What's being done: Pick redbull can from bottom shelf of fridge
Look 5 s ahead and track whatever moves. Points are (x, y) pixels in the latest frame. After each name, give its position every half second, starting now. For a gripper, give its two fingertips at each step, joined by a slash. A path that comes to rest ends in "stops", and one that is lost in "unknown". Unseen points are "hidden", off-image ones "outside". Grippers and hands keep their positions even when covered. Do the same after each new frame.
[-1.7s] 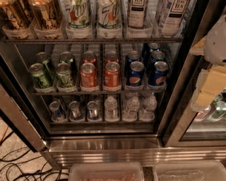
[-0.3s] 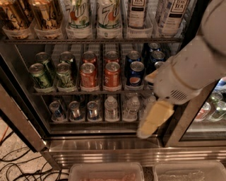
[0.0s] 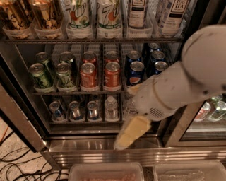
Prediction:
robot gripper: (117, 148)/(127, 90) (102, 156)/(115, 97) (96, 160)/(111, 104) (94, 161)/(110, 109) (91, 160)/(108, 112) (90, 141)/(111, 99) (90, 139)/(113, 100) (78, 138)/(104, 99) (66, 139)/(97, 102) (66, 138)/(97, 102) (66, 147)/(95, 112)

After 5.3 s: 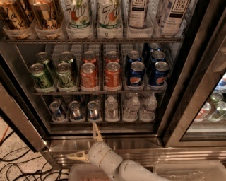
robot gripper: (66, 156)/(94, 122) (65, 153)/(93, 120) (64, 145)/(91, 114) (63, 145)/(90, 115) (63, 147)/(90, 118) (64, 143)/(86, 119) (64, 142)/(85, 119) (64, 140)/(85, 119) (65, 137)/(88, 116) (68, 131)/(89, 112) (69, 126)/(88, 110)

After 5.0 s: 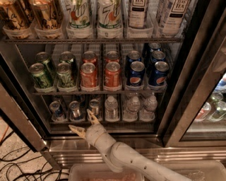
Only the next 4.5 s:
Red Bull can: (76, 111) (76, 111) (76, 111) (76, 111) (75, 112) (75, 112) (75, 112) (72, 121) (68, 131) (65, 137)
robot gripper: (69, 126)/(88, 110) (67, 124)/(85, 108) (65, 123)/(83, 106) (66, 119)/(82, 106) (67, 116)/(81, 105) (67, 113)/(80, 105) (67, 114)/(80, 105) (63, 125)/(75, 113) (59, 137)/(69, 121) (56, 145)/(66, 126)

